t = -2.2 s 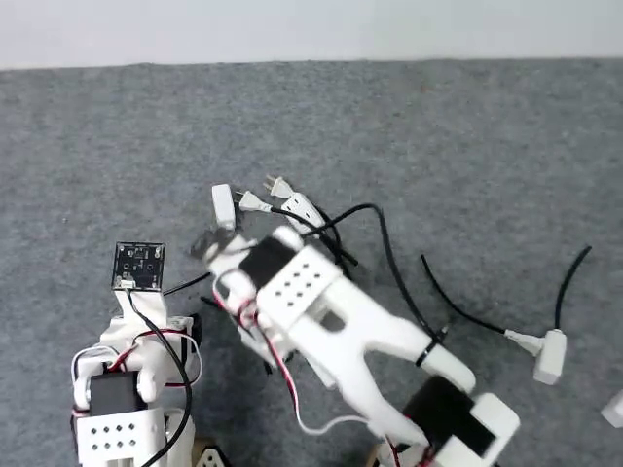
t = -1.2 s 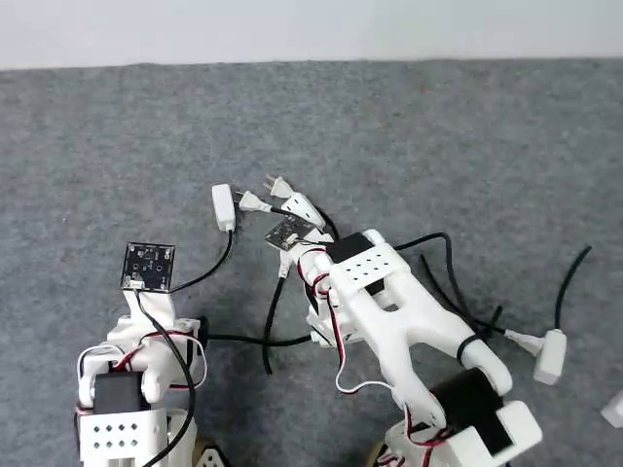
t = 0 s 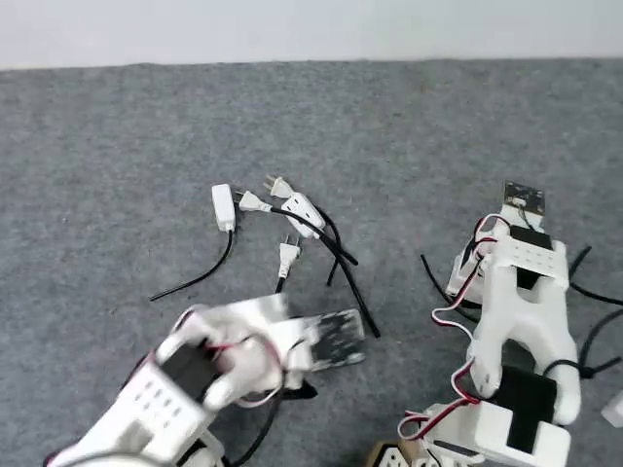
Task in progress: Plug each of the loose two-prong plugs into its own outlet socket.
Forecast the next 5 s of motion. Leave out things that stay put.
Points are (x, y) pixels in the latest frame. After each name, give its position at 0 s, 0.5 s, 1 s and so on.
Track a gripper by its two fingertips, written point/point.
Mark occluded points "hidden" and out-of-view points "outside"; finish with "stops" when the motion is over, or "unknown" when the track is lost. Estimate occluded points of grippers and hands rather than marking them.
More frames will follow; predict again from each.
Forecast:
white outlet socket with black cord: hidden (337, 329) (337, 321) (330, 314) (312, 310) (301, 310) stops
left gripper: (315, 393)/(280, 326) (341, 360)/(331, 306) (341, 334)/(331, 305) (337, 324)/(322, 302) (328, 312)/(299, 304) (319, 309)/(287, 306) (326, 311)/(284, 305) (298, 300)/(240, 304) (195, 269)/(149, 299) (178, 265)/(139, 297) (178, 265)/(139, 297)
right gripper: (468, 295)/(494, 302) (476, 296)/(500, 305) (476, 296)/(500, 305) (475, 295)/(499, 304) (471, 294)/(496, 301) (466, 296)/(492, 301) (465, 295)/(490, 300) (435, 282)/(457, 276) (358, 257)/(362, 227) (282, 259)/(295, 241) (279, 250)/(292, 238)

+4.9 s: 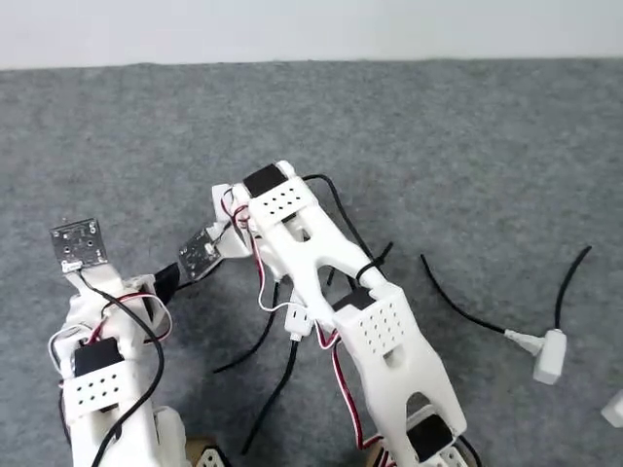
white two-prong plug with black cord: (282, 251) hidden (421, 233) (436, 268) (445, 301) (444, 307) (441, 307) (436, 307) (426, 307) (427, 313) (427, 314)
left gripper: (178, 265)/(139, 297) (178, 265)/(139, 297) (180, 264)/(141, 296) (188, 271)/(146, 298) (223, 294)/(172, 307) (227, 305)/(170, 307) (200, 292)/(144, 295) (211, 310)/(155, 312) (213, 308)/(162, 313) stops
right gripper: (275, 257)/(289, 245) (294, 223)/(306, 210) (368, 227)/(382, 215) (427, 272)/(444, 263) (438, 297)/(459, 289) (443, 299)/(467, 292) (434, 307)/(457, 297) (428, 309)/(448, 299) (417, 310)/(437, 298) (418, 298)/(444, 284) (415, 309)/(441, 293)

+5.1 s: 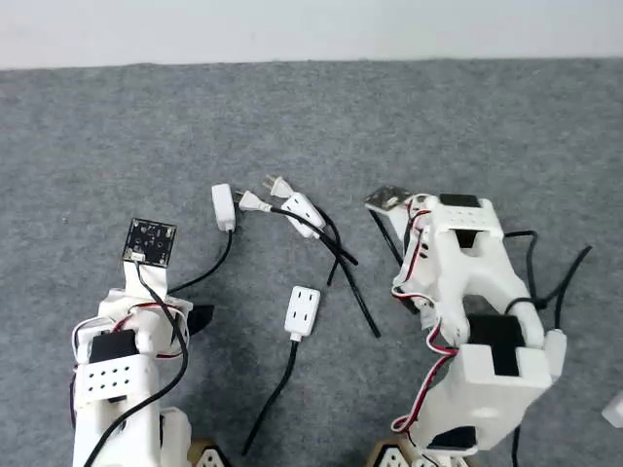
white two-prong plug with black cord: (427, 314) (428, 316) (417, 307) (363, 295) (273, 314) (310, 295) (283, 328) (293, 324) (317, 307) (320, 307) (315, 307)
left gripper: (213, 307)/(164, 313) (215, 309)/(165, 314) (215, 314)/(169, 314) (213, 329)/(178, 319) (218, 352)/(191, 333) (217, 335)/(191, 320) (217, 340)/(192, 325) (227, 350)/(205, 333) (226, 331)/(201, 316) stops
right gripper: (414, 312)/(440, 296) (414, 313)/(436, 298) (405, 305)/(420, 293) (354, 296)/(369, 286) (264, 315)/(277, 305) (300, 296)/(315, 285) (272, 326)/(286, 315) (281, 324)/(295, 313) (306, 307)/(322, 299) stops

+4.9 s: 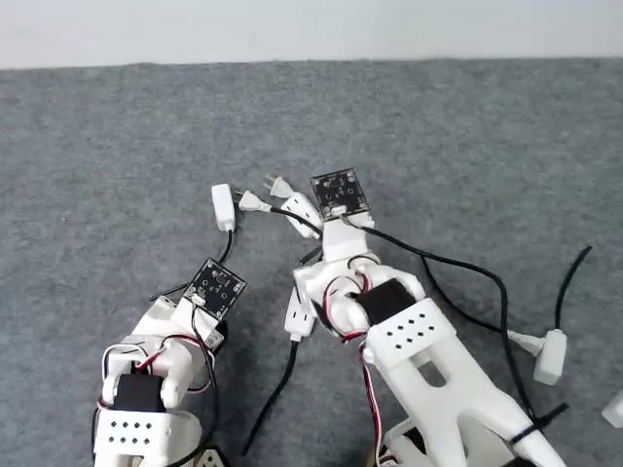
white outlet socket with black cord: (302, 312) (302, 312) (305, 313) (303, 315) (300, 316) (302, 314) (351, 313) (463, 341) (575, 370) (594, 374) (589, 365)
white two-prong plug with black cord: (315, 307) (313, 307) (313, 306) (307, 306) (298, 306) (296, 302) (342, 296) (453, 316) (564, 336) (581, 340) (573, 336)
left gripper: (226, 331)/(201, 316) (226, 331)/(201, 316) (226, 331)/(201, 316) (226, 331)/(201, 316) (226, 331)/(201, 316) (224, 330)/(200, 316) (218, 326)/(194, 314) (218, 324)/(193, 314) (218, 322)/(192, 314) (208, 300)/(182, 300) (212, 266)/(185, 267)
right gripper: (308, 306)/(324, 300) (306, 306)/(323, 300) (306, 306)/(323, 300) (299, 307)/(316, 301) (290, 307)/(307, 302) (288, 303)/(305, 297) (335, 297)/(351, 293) (446, 313)/(460, 317) (557, 329)/(570, 341) (552, 314)/(573, 327) (491, 302)/(515, 311)

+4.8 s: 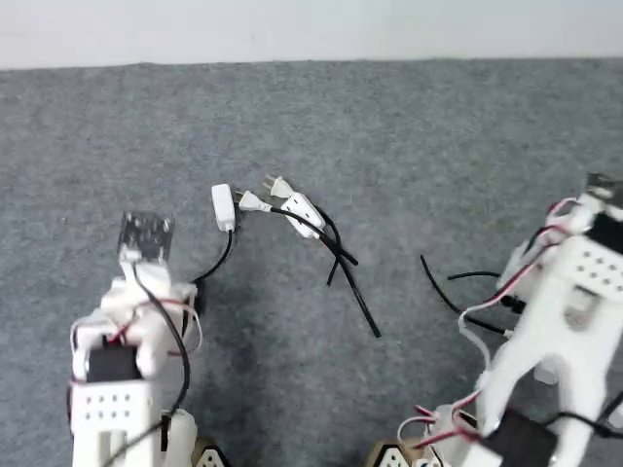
white outlet socket with black cord: (224, 208) (224, 208) (224, 208) (219, 208) (223, 236) (234, 282) (238, 302) (240, 299) (254, 306) (268, 318) (262, 313)
left gripper: (202, 285)/(177, 287) (226, 237)/(197, 236) (238, 212)/(208, 210) (234, 208)/(208, 206) (238, 237)/(212, 234) (249, 283)/(222, 278) (256, 293)/(224, 289) (243, 296)/(219, 293) (245, 313)/(229, 306) (262, 322)/(244, 311) (265, 314)/(239, 303)
right gripper: (510, 302)/(533, 313) (464, 302)/(488, 307) (444, 303)/(469, 305) stops

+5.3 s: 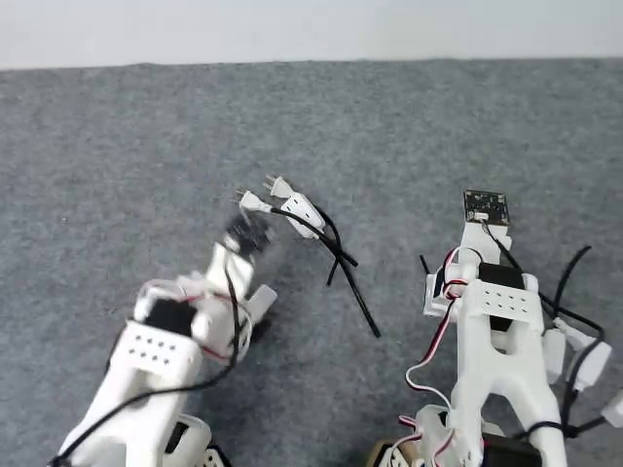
left gripper: (265, 329)/(235, 313) (246, 307)/(224, 303) (241, 321)/(223, 310) (243, 332)/(225, 318) (226, 336)/(208, 324) (208, 340)/(190, 331) (194, 351)/(178, 340) stops
right gripper: (444, 306)/(468, 307) (444, 306)/(468, 307) (444, 306)/(468, 307) (441, 306)/(465, 307) (356, 305)/(375, 299) (270, 305)/(285, 292) (258, 315)/(270, 299) (257, 313)/(269, 296) (262, 314)/(274, 298) (262, 310)/(274, 294) (260, 303)/(273, 288)

